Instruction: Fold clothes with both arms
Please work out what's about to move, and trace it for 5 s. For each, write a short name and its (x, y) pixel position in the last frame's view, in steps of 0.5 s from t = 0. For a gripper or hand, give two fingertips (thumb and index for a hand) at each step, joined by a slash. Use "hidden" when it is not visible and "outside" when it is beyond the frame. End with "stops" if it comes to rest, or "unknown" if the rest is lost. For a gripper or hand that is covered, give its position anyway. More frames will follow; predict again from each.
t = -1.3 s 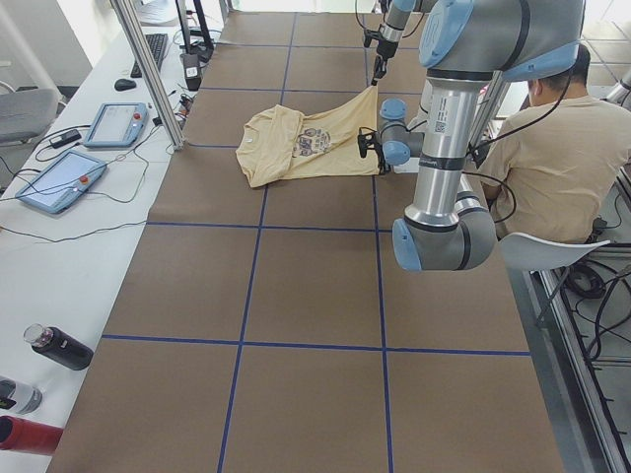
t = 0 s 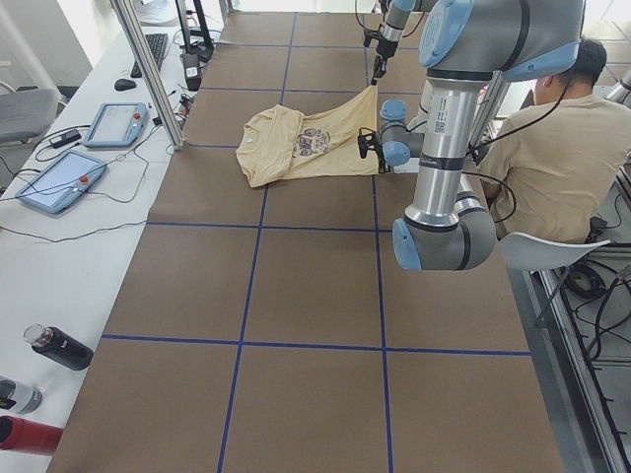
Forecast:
yellow T-shirt: (308, 143) (313, 142) (318, 142) (323, 141) (318, 143) (312, 145) (307, 148) stops
hand on the left: outside outside outside (512, 163)/(502, 159) (512, 167)/(503, 162) (512, 171)/(505, 166) (512, 175)/(507, 170) stops
robot's left gripper: (381, 173)/(380, 170) (379, 165)/(379, 165) (388, 140)/(388, 140) (401, 122)/(401, 122) (394, 125)/(394, 125) (357, 131)/(357, 131) (323, 130)/(323, 129) (296, 141)/(296, 141) (278, 163)/(278, 163) (273, 170)/(273, 170) (278, 169)/(280, 156)
robot's right gripper: (373, 85)/(373, 85) (373, 85)/(373, 85) (375, 84)/(375, 84) (390, 82)/(390, 82) (380, 77)/(380, 77) (345, 83)/(345, 83) (315, 81)/(315, 81) (300, 84)/(300, 84) (290, 99)/(290, 99) (285, 100)/(285, 100) (281, 96)/(284, 87)

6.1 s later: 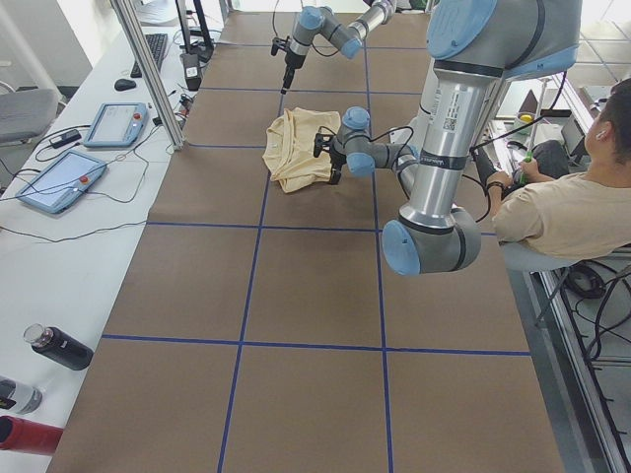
yellow T-shirt: (303, 149) (302, 149) (301, 150) (297, 153) (284, 167) (273, 177) (266, 181) stops
hand on the right: (525, 165)/(519, 161) (525, 165)/(519, 161) (525, 165)/(519, 161) (525, 165)/(518, 161) (523, 167)/(516, 163) (524, 162)/(517, 158) (527, 151)/(522, 147) (525, 155)/(520, 151) (522, 164)/(516, 160) (520, 169)/(513, 164) (517, 172)/(510, 168)
robot's left gripper: (331, 184)/(333, 165) (331, 181)/(332, 171) (332, 174)/(332, 174) (312, 180)/(312, 180) (258, 199)/(258, 199) (212, 188)/(212, 188) (211, 195)/(218, 183) (217, 196)/(227, 178) stops
robot's right gripper: (283, 94)/(285, 83) (283, 94)/(285, 82) (283, 94)/(285, 82) (283, 94)/(286, 83) (284, 95)/(286, 84) (285, 96)/(287, 85) (288, 105)/(292, 95) (286, 133)/(292, 123) (292, 149)/(297, 140) (292, 150)/(296, 142) (291, 154)/(295, 145)

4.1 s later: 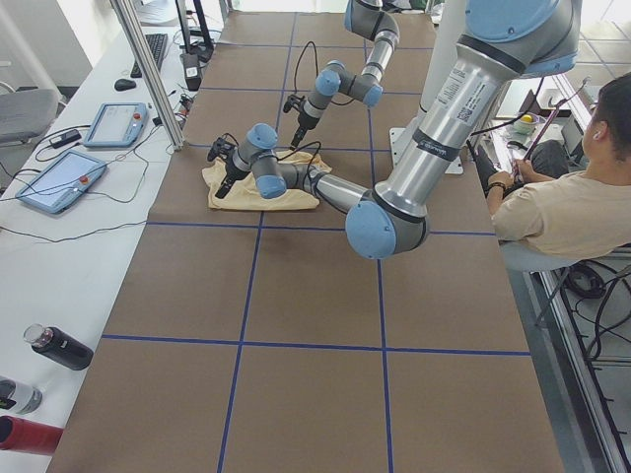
yellow T-shirt: (264, 182) (264, 182) (264, 182) (266, 181) (276, 173) (285, 165) (295, 158) stops
hand on the left: (514, 176)/(509, 171) (514, 176)/(509, 171) (514, 176)/(509, 171) (515, 175)/(510, 170) (517, 169)/(512, 163) (519, 162)/(514, 155) (521, 156)/(516, 148) (521, 158)/(516, 151) (521, 156)/(518, 150) stops
robot's right gripper: (292, 150)/(297, 141) (292, 151)/(296, 143) (291, 154)/(295, 146) (292, 155)/(295, 148) (294, 152)/(294, 152) (304, 136)/(304, 136) (319, 129)/(319, 129) (322, 132)/(323, 128) (315, 139)/(316, 125) (311, 149)/(312, 132) (312, 149)/(312, 131)

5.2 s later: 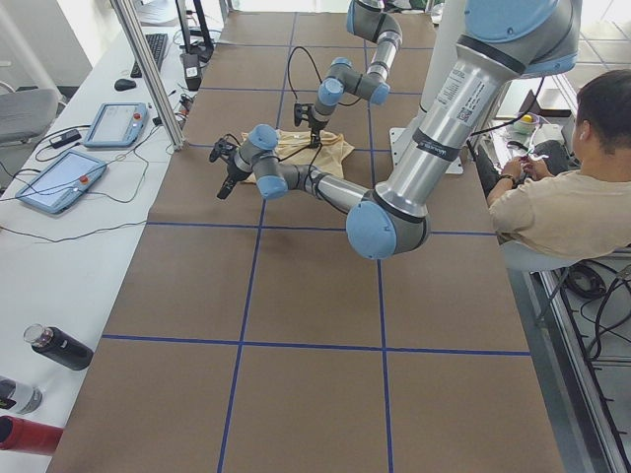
robot's left gripper: (220, 196)/(230, 179) (220, 196)/(230, 179) (221, 196)/(231, 179) (221, 196)/(231, 179) (221, 197)/(231, 179) (222, 197)/(232, 180) (221, 197)/(232, 180) (221, 197)/(232, 180) (221, 197)/(232, 179) (230, 189)/(239, 170) (276, 182)/(282, 161)
robot's right gripper: (312, 147)/(311, 129) (309, 132)/(307, 114) (314, 117)/(311, 100) (301, 123)/(299, 106) (277, 138)/(278, 123) (275, 141)/(276, 134) (275, 141)/(275, 139) (277, 137)/(277, 137) (279, 133)/(279, 131) (277, 125)/(278, 113) (294, 106)/(294, 96)

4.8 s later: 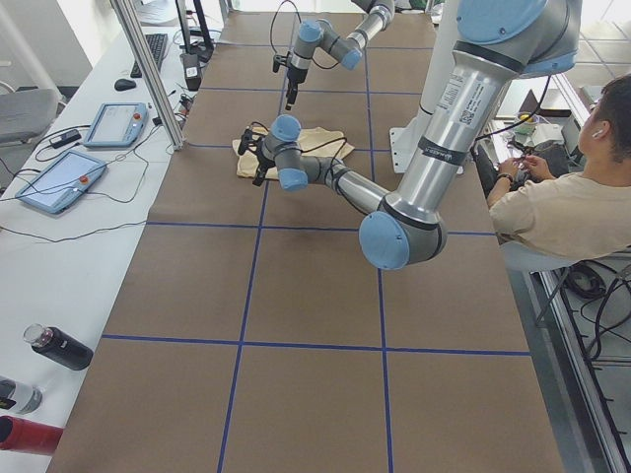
robot's left gripper: (254, 182)/(261, 162) (310, 180)/(313, 159) (333, 180)/(333, 159) (335, 180)/(334, 164) (337, 183)/(335, 166) (337, 182)/(336, 166) (336, 173)/(336, 172) stops
robot's right gripper: (287, 111)/(287, 100) (301, 106)/(301, 95) (302, 106)/(302, 96) (303, 107)/(303, 97) (303, 108)/(304, 97) (303, 108)/(304, 97) (304, 108)/(304, 98) (316, 120)/(320, 112) (326, 133)/(331, 125) (328, 138)/(332, 131) (331, 139)/(334, 133)

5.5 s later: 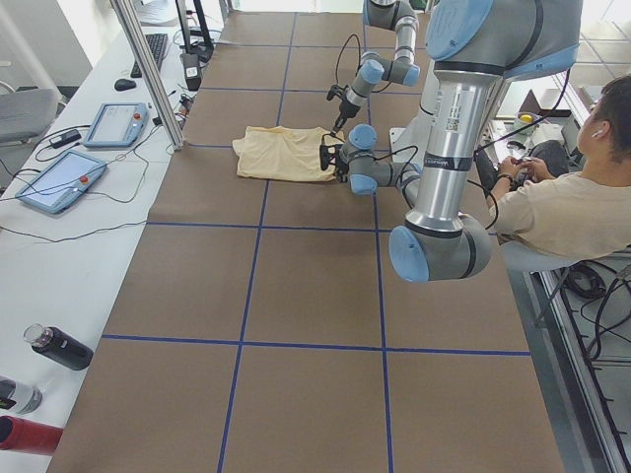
yellow T-shirt: (291, 155) (291, 155) (291, 155) (290, 154) (290, 153) (305, 150) (314, 148) (310, 150) (306, 151) stops
robot's left gripper: (335, 174)/(335, 173) (336, 173)/(335, 173) (336, 173)/(336, 172) (336, 173)/(335, 172) (336, 167)/(336, 167) (347, 150)/(347, 149) (361, 138)/(361, 137) (343, 136)/(342, 135) (311, 139)/(311, 138) (292, 153)/(292, 153) (286, 166)/(285, 163)
robot's right gripper: (332, 136)/(332, 136) (331, 136)/(332, 135) (331, 137)/(333, 134) (332, 136)/(332, 135) (333, 131)/(333, 131) (352, 118)/(352, 118) (358, 111)/(358, 110) (338, 110)/(339, 110) (318, 108)/(319, 108) (302, 112)/(302, 112) (286, 122)/(286, 121)

